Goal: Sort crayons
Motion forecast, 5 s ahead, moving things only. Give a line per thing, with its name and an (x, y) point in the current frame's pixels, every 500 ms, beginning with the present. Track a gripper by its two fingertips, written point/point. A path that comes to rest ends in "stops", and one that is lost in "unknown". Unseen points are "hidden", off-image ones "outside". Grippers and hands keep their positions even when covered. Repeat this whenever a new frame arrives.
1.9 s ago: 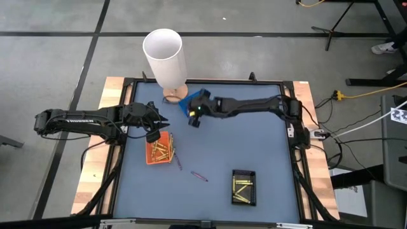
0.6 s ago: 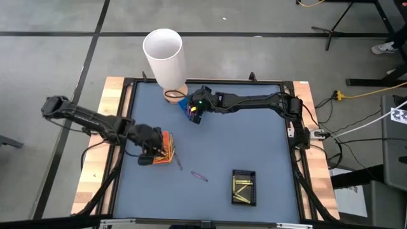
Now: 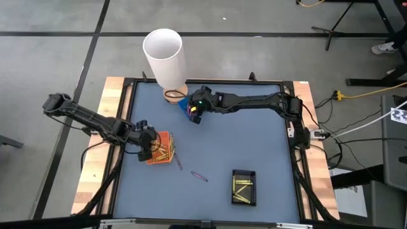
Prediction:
orange basket: (158, 148) (157, 145) (156, 142) (156, 140) (156, 140) (156, 140) (156, 140) (156, 140) (156, 138) (155, 134) (155, 134)
robot's left gripper: (155, 142)/(155, 145) (152, 133)/(153, 136) (150, 121)/(152, 124) (152, 111)/(155, 114) (167, 140)/(168, 143) (161, 166)/(162, 169) (163, 172)/(166, 173) (168, 163)/(171, 165) (170, 159)/(172, 160) (166, 154)/(169, 156) (170, 159)/(173, 160)
robot's right gripper: (190, 106)/(192, 101) (190, 106)/(192, 101) (190, 106)/(192, 101) (190, 106)/(192, 101) (197, 108)/(199, 103) (202, 112)/(203, 107) stops

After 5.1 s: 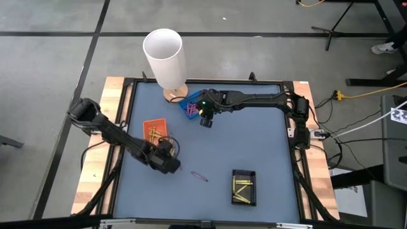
yellow crayon: (172, 155) (172, 155) (173, 157) (174, 158) (177, 159) (181, 159) (185, 160) (188, 160) (189, 160) stops
robot's left gripper: (171, 159)/(173, 161) (170, 160)/(173, 162) (170, 161)/(170, 161) (170, 163)/(170, 163) (173, 164)/(173, 164) (184, 163)/(184, 163) (185, 162)/(185, 163) (186, 163)/(186, 163) stops
robot's right gripper: (201, 112)/(203, 107) (201, 113)/(203, 107) (202, 112)/(203, 107) (202, 113)/(203, 108) (200, 126)/(200, 121) (199, 146)/(197, 141) (195, 152)/(194, 147) (194, 158)/(191, 153) (194, 158)/(191, 152) (193, 156)/(192, 154) (194, 157)/(193, 155)

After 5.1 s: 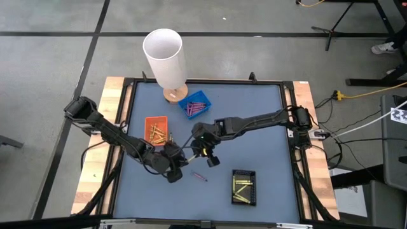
yellow crayon: (191, 158) (212, 167) (226, 186) hidden hidden hidden hidden hidden hidden hidden hidden
robot's left gripper: (188, 161)/(188, 164) (186, 163)/(187, 168) (186, 163)/(187, 168) (186, 162)/(187, 168) (186, 162)/(187, 168) (184, 162)/(186, 167) (180, 161)/(182, 166) (178, 162)/(180, 166) (178, 163)/(179, 165) stops
robot's right gripper: (195, 157)/(194, 156) (214, 166)/(213, 165) (228, 186)/(227, 185) (237, 193)/(237, 191) (245, 188)/(245, 187) (245, 190)/(244, 183) (243, 192)/(242, 185) stops

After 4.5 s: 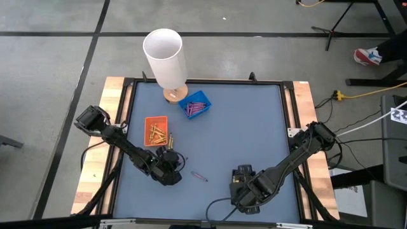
purple crayon: (181, 163) (186, 157) (190, 143) (193, 117) (197, 105) stops
robot's left gripper: (179, 164)/(179, 164) (180, 163)/(180, 163) (194, 148)/(194, 148) (200, 115)/(200, 115) (195, 101)/(195, 102) (193, 99)/(196, 102) stops
robot's right gripper: (241, 194)/(240, 187) (241, 193)/(240, 186) (240, 192)/(239, 185) (237, 195)/(236, 188) (220, 192)/(220, 185) (207, 185)/(208, 178) (199, 180)/(201, 173) stops

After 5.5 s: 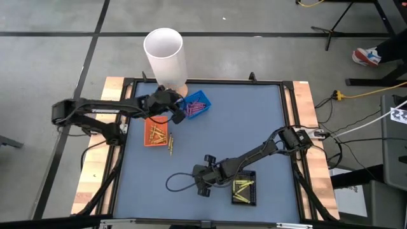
robot's left gripper: (183, 98)/(185, 101) (165, 111)/(167, 113) (166, 117)/(167, 119) (166, 117)/(167, 119) (166, 117)/(167, 119) (166, 117)/(167, 119) (166, 117)/(167, 119) (167, 123)/(168, 126) (162, 152)/(162, 154) (160, 159)/(162, 161) (164, 162)/(166, 164)
robot's right gripper: (198, 176)/(199, 175) (195, 167)/(195, 166) (191, 138)/(191, 137) (195, 112)/(195, 111) (198, 103)/(198, 102) (198, 106)/(198, 99) (193, 118)/(194, 111) (188, 135)/(190, 128) (192, 147)/(193, 140) (199, 140)/(201, 133) (211, 132)/(212, 124)

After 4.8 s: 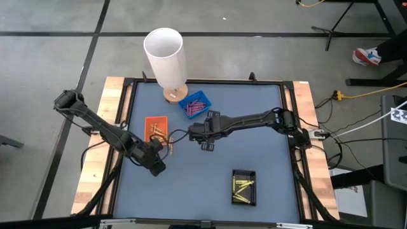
robot's left gripper: (160, 163)/(161, 166) (168, 158)/(170, 160) (170, 152)/(173, 154) (172, 151)/(174, 152) (171, 154)/(173, 155) (171, 152)/(174, 154) stops

